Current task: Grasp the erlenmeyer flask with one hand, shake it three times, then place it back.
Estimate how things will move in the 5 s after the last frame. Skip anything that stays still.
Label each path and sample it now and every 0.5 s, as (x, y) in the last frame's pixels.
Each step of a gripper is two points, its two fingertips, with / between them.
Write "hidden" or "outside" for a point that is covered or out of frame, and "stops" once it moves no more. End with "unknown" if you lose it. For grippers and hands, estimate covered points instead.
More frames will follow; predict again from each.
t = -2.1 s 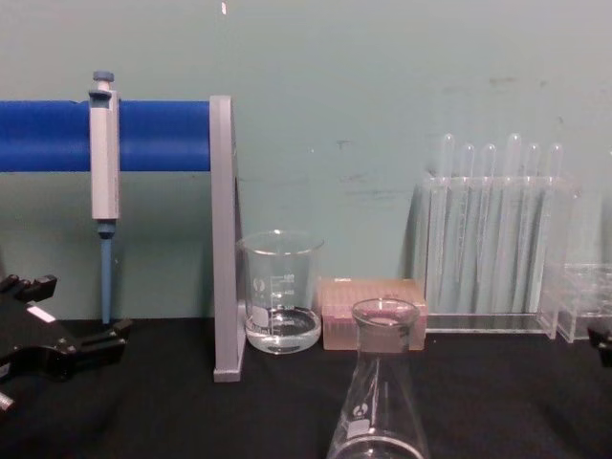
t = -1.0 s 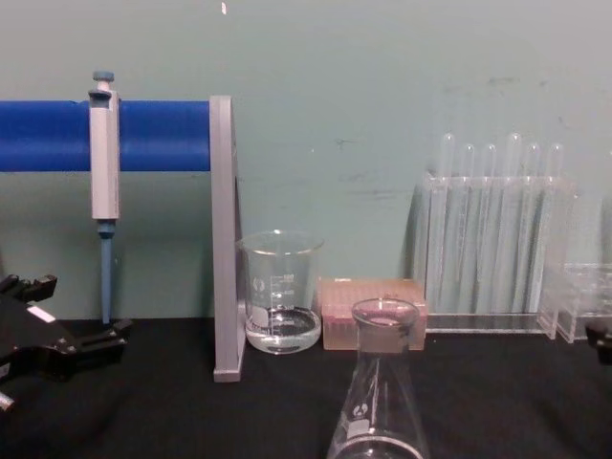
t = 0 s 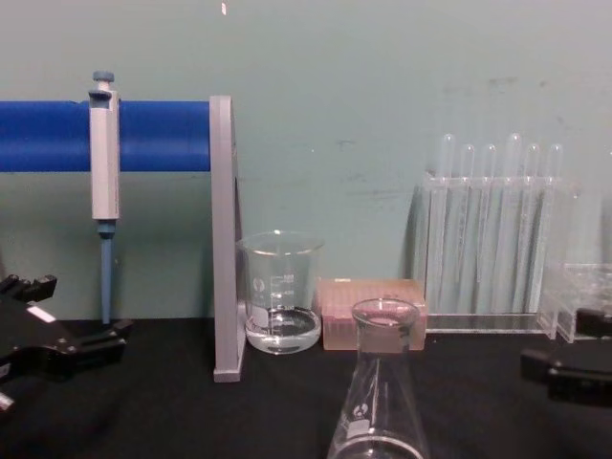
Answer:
glass erlenmeyer flask: (380, 411) (380, 411) (380, 411) (380, 411) (380, 411) (380, 411) (380, 411) (379, 411) (380, 400) (387, 351) (396, 313)
robot's right gripper: (527, 359)/(582, 317) (457, 383)/(507, 335) (393, 373)/(441, 324) (357, 367)/(406, 318) (339, 365)/(388, 316) (335, 366)/(384, 316) (336, 362)/(382, 316) (348, 349)/(371, 326) (352, 343)/(374, 321) (362, 264)/(386, 247) (375, 220)/(400, 204)

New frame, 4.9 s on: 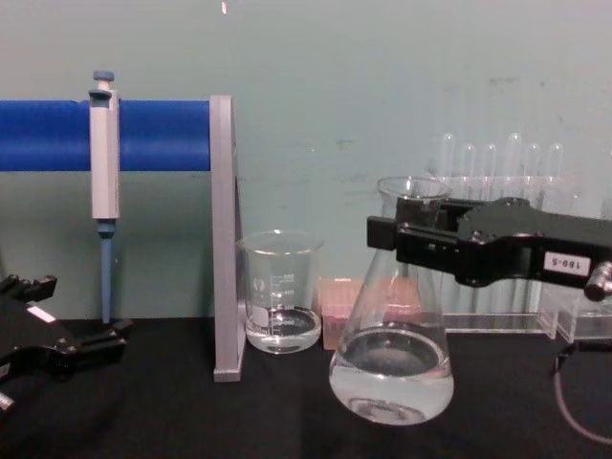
glass erlenmeyer flask: (397, 314) (393, 311) (389, 309) (366, 321) (312, 353) (283, 376) (283, 371) (325, 323) (394, 285) (436, 279) (440, 280)
robot's right gripper: (374, 224)/(398, 208) (377, 213)/(402, 198) (375, 212)/(400, 197) (349, 225)/(373, 208) (281, 257)/(303, 234) (244, 293)/(265, 262) (236, 303)/(257, 269) (297, 229)/(324, 212) (372, 203)/(403, 192) (421, 203)/(454, 194) (427, 205)/(460, 196)

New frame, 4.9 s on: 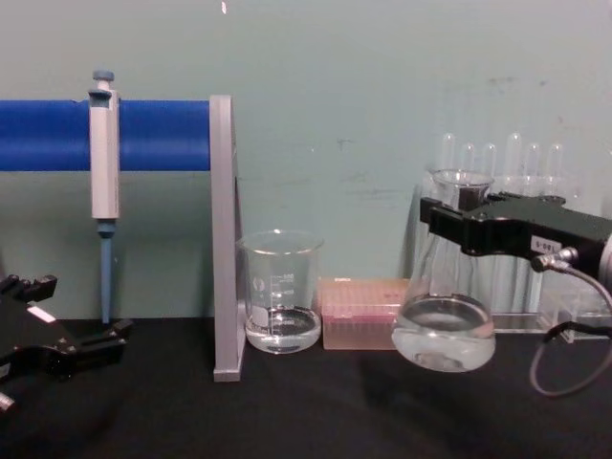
glass erlenmeyer flask: (448, 280) (408, 279) (343, 309) (331, 324) (318, 340) (305, 356) (345, 303) (411, 268) (451, 268) (462, 268) (427, 277)
robot's right gripper: (429, 205)/(463, 196) (393, 198)/(424, 188) (320, 215)/(346, 196) (290, 232)/(313, 209) (273, 266)/(292, 235) (272, 270)/(291, 238) (319, 207)/(347, 191) (397, 186)/(429, 178) (444, 190)/(479, 185) (456, 193)/(490, 188) (411, 197)/(443, 189)

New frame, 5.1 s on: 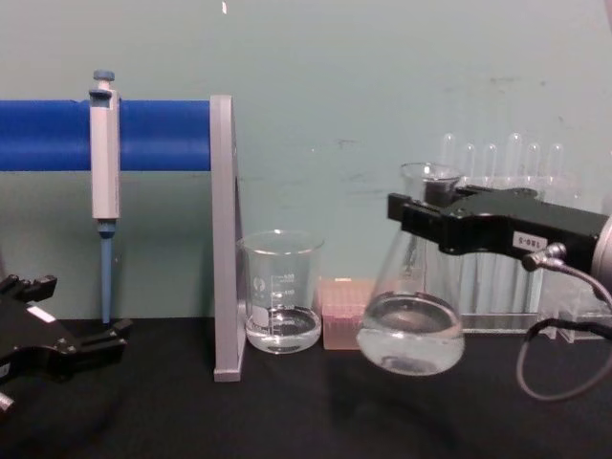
glass erlenmeyer flask: (416, 279) (371, 310) (359, 323) (347, 345) (339, 368) (339, 381) (340, 387) (341, 394) (341, 399) (342, 402) (342, 404)
robot's right gripper: (397, 201)/(428, 191) (345, 227)/(372, 210) (330, 240)/(355, 220) (316, 264)/(342, 244) (307, 293)/(331, 273) (308, 307)/(332, 287) (308, 318)/(332, 298) (308, 325)/(332, 305) (307, 332)/(331, 311) (306, 332)/(333, 309) (294, 342)/(344, 300)

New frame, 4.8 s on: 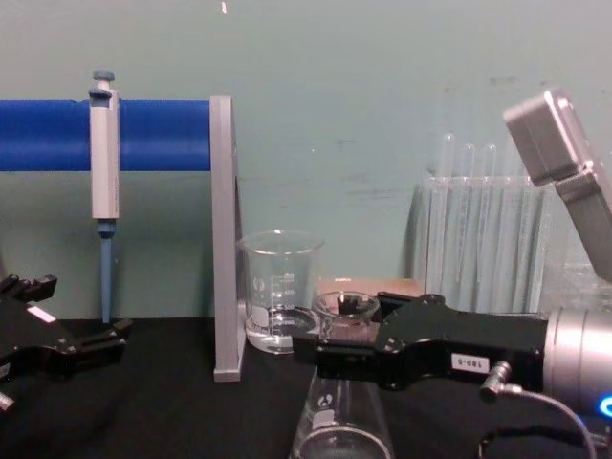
robot's right gripper: (298, 337)/(339, 303) (293, 344)/(346, 299) (330, 357)/(377, 307) (405, 366)/(444, 311) (455, 280)/(509, 250) (477, 245)/(546, 230) (475, 286)/(546, 270) (479, 315)/(550, 295) (482, 323)/(554, 299) stops

